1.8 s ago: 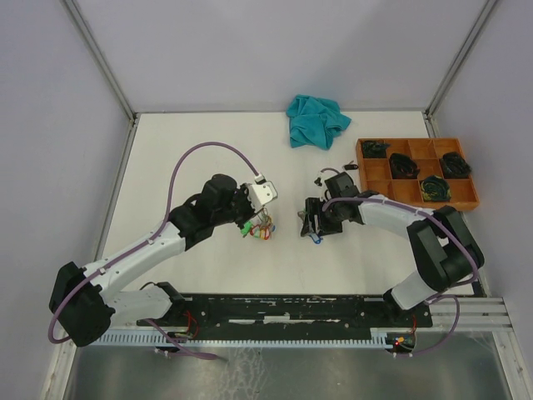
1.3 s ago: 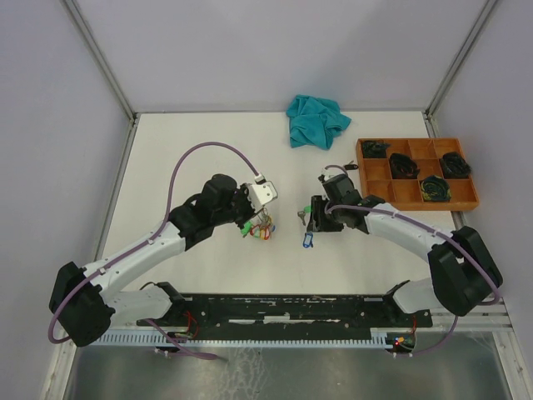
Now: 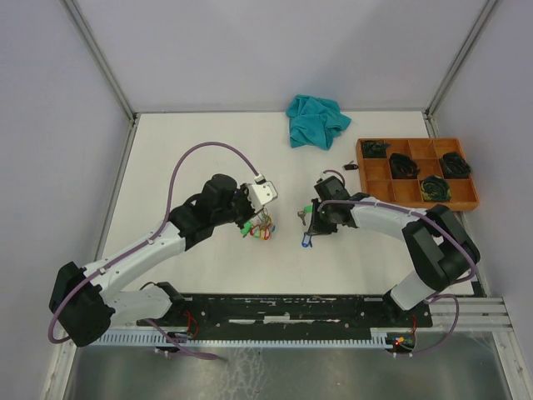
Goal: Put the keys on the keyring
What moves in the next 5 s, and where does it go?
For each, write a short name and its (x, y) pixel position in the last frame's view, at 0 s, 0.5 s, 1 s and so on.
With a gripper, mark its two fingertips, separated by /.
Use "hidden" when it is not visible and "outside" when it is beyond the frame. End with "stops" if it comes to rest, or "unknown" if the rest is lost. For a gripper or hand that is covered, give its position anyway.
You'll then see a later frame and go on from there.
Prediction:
large metal keyring with colorful tagged keys: (262, 223) (262, 223) (265, 225) (270, 226) (275, 226) (278, 228) (278, 231) (279, 234) stops
key with blue tag: (307, 239) (305, 238) (310, 217) (305, 220) (300, 223) (296, 227) (293, 231) (291, 235) (289, 237) stops
robot's left gripper: (261, 208)/(261, 208) (261, 208)/(261, 208) (264, 210)/(264, 210) (273, 216)/(273, 216) (277, 216)/(277, 216) (276, 222)/(276, 222) (278, 229)/(278, 229) (278, 233)/(278, 233) stops
robot's right gripper: (310, 232)/(311, 232) (311, 231)/(311, 231) (309, 209)/(309, 209) (302, 210)/(302, 210) (296, 216)/(296, 216) (295, 224)/(295, 224) (290, 228)/(290, 228) (288, 232)/(288, 232) stops

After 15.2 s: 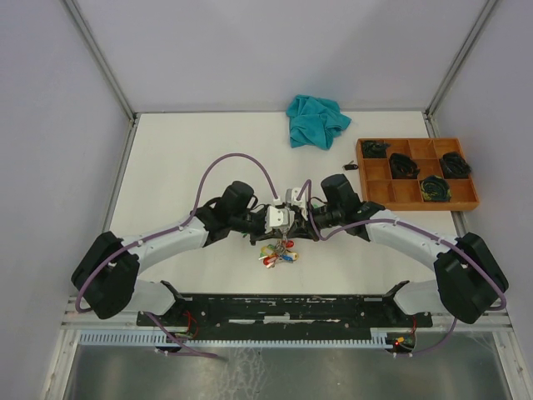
large metal keyring with colorful tagged keys: (282, 238) (281, 240) (277, 246) (280, 241) (284, 235) (287, 231) (287, 231) (287, 231) (287, 229) (286, 216) (277, 212)
key with blue tag: (288, 236) (287, 239) (286, 243) (288, 239) (289, 234) (291, 230) (291, 230) (291, 229) (292, 229) (292, 229) (309, 236)
robot's left gripper: (283, 237)/(283, 237) (283, 240)/(283, 240) (282, 245)/(282, 245) (282, 238)/(282, 238) (285, 230)/(285, 230) (286, 225)/(286, 225) (286, 225)/(286, 225) (286, 225)/(286, 225) (286, 226)/(286, 226) (287, 212)/(287, 212) (280, 215)/(280, 215)
robot's right gripper: (286, 235)/(286, 235) (286, 237)/(286, 237) (284, 240)/(284, 240) (280, 232)/(280, 230) (289, 218)/(290, 212) (295, 224)/(296, 218) (293, 222)/(293, 218) (290, 220)/(290, 219) (291, 223)/(291, 223) (290, 227)/(290, 227) (300, 220)/(300, 220)

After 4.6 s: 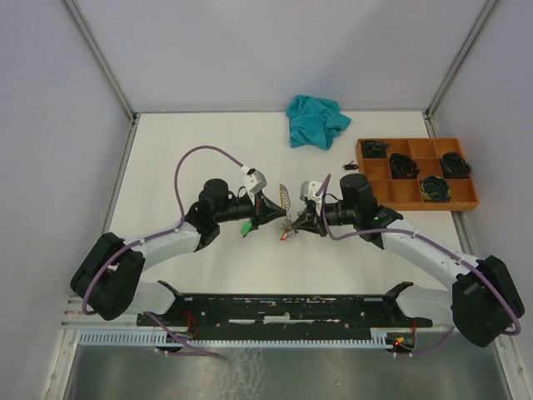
large metal keyring with colorful tagged keys: (286, 212) (274, 212) (266, 215) (266, 224) (269, 223) stops
key with blue tag: (292, 229) (316, 239) (328, 242) (325, 234) hidden (319, 226) hidden hidden hidden hidden hidden
robot's left gripper: (286, 212)/(286, 212) (276, 215)/(276, 215) (264, 213)/(264, 213) (266, 217)/(266, 217) (277, 206)/(277, 206) (278, 209)/(278, 209) (279, 215)/(279, 215) stops
robot's right gripper: (292, 226)/(292, 226) (306, 223)/(306, 223) (330, 242)/(330, 242) (323, 235)/(323, 235) (309, 227)/(319, 223) (306, 219)/(329, 211) (310, 226)/(323, 222) (311, 230)/(318, 227) (312, 229)/(316, 227) (316, 229)/(318, 228) (316, 224)/(316, 224)

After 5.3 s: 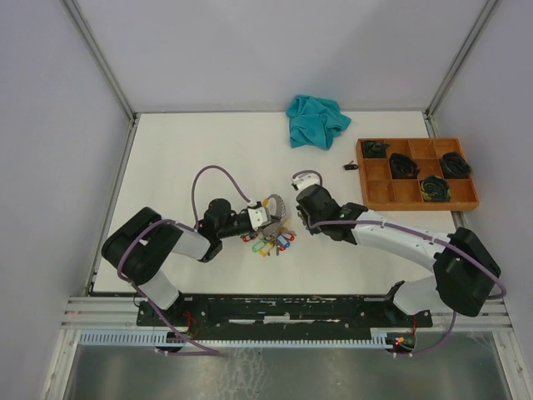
key with blue tag: (308, 227) (316, 245) (316, 250) (317, 248) (317, 248) (317, 248) (317, 248) (317, 248) (316, 244) (311, 236) (302, 231)
robot's right gripper: (313, 220)/(313, 220) (321, 244)/(321, 244) (316, 239)/(316, 239) (310, 233)/(320, 229) (316, 237)/(325, 236) (315, 241)/(320, 241) (315, 239)/(318, 239) (314, 240)/(315, 240) (315, 241)/(315, 241) (310, 221)/(310, 221) (299, 214)/(299, 214)

